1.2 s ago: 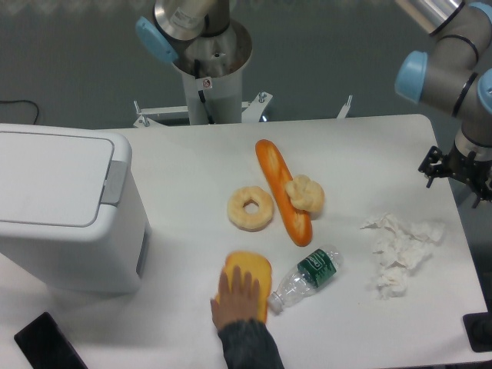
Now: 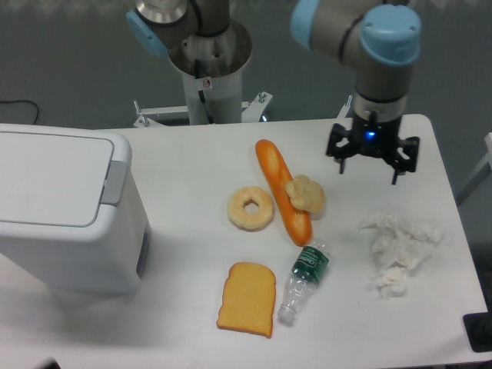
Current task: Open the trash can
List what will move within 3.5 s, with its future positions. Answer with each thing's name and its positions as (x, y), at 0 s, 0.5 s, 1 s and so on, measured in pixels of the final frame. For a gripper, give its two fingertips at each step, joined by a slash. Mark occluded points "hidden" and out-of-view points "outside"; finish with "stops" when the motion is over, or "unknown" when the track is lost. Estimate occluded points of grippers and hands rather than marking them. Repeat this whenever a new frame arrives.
gripper: (395, 175)/(347, 166) (319, 178)/(287, 177) (191, 187)/(191, 187) (136, 186)/(136, 186) (129, 186)/(129, 186) (125, 186)/(125, 186) (162, 183)/(118, 175) (330, 185)/(278, 185)

